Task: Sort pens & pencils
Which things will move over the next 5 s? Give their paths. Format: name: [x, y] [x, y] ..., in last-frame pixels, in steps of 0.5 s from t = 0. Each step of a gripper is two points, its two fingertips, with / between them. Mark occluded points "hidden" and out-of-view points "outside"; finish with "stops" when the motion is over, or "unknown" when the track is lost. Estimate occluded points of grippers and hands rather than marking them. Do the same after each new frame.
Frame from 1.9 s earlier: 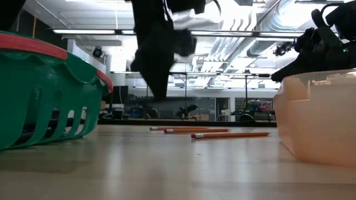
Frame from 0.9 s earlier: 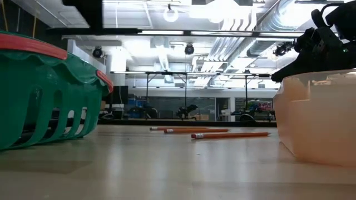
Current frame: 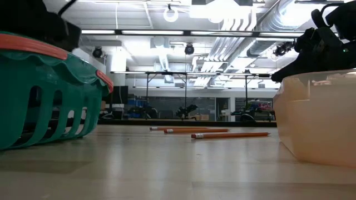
robot's left gripper: [32, 97]/[33, 97] [28, 100]/[32, 99] [72, 57]/[77, 56] [86, 55]/[88, 54] [115, 51]/[115, 51] [115, 33]/[115, 33] [101, 34]/[101, 34] [94, 36]/[94, 36] [94, 56]/[94, 56] [93, 60]/[93, 60] [93, 60]/[93, 60]
robot's right gripper: [271, 78]/[271, 79] [271, 78]/[271, 79] [271, 78]/[271, 79] [271, 78]/[271, 79] [271, 78]/[271, 79] [271, 78]/[271, 79] [271, 78]/[271, 79] [271, 78]/[271, 79] [270, 77]/[270, 78] [264, 46]/[264, 47] [262, 34]/[261, 36]

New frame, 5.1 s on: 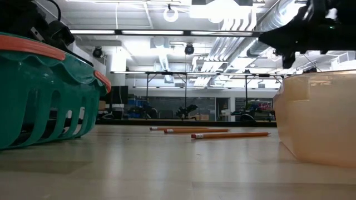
orange pencil: [197, 131] [197, 131] [197, 131] [197, 131] [197, 131] [198, 131] [201, 128] [205, 101] [206, 55] [226, 24] [275, 24]
robot's right gripper: [257, 37]/[257, 39] [228, 74]/[228, 75] [211, 102]/[212, 102] [210, 125]/[209, 123] [206, 132]/[204, 131] [207, 135]/[205, 134] [208, 133]/[208, 133] [210, 102]/[210, 102] [207, 58]/[207, 58] [224, 4]/[224, 4] outside

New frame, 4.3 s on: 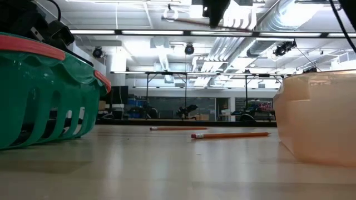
orange pencil: [207, 24] [255, 24] [303, 24] [342, 23] hidden hidden hidden hidden hidden hidden hidden
robot's right gripper: [215, 26]/[215, 26] outside outside outside outside outside outside [258, 54]/[255, 58] [233, 74]/[228, 76] [231, 115]/[227, 116] [235, 132]/[229, 131]

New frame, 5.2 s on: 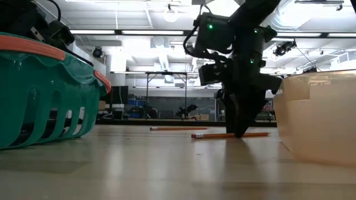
orange pencil: [231, 135] [228, 113] [226, 91] [229, 66] [257, 31] [296, 18] [324, 5] [339, 33] [348, 65] hidden hidden
robot's right gripper: [237, 138]/[230, 136] [237, 141]/[237, 141] [229, 120]/[229, 120] [223, 63]/[223, 63] [256, 35]/[256, 35] [290, 23]/[290, 23] outside outside outside outside outside

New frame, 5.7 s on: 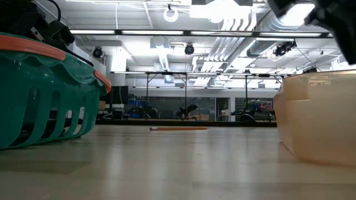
orange pencil: [179, 128] [179, 128] [179, 128] [179, 128] [179, 128] [179, 128] [180, 128] [181, 128] [185, 128] [188, 120] [191, 103]
robot's right gripper: outside [278, 63]/[274, 63] [224, 96]/[222, 96] [198, 97]/[197, 96] [190, 108]/[189, 107] [181, 120]/[180, 119] [178, 126]/[177, 125] [179, 130]/[178, 129] [180, 130]/[179, 130] [184, 119]/[184, 119] [186, 105]/[186, 105]

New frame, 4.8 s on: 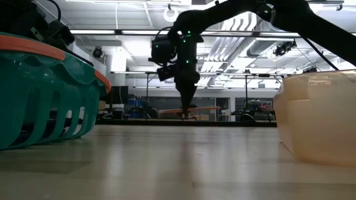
orange pencil: [189, 109] [194, 93] [199, 62] hidden hidden hidden [327, 9] hidden hidden hidden hidden
robot's right gripper: [185, 110]/[185, 110] [189, 93]/[189, 93] [193, 64]/[193, 64] [200, 20]/[200, 20] outside outside [313, 9]/[313, 9] outside outside outside outside

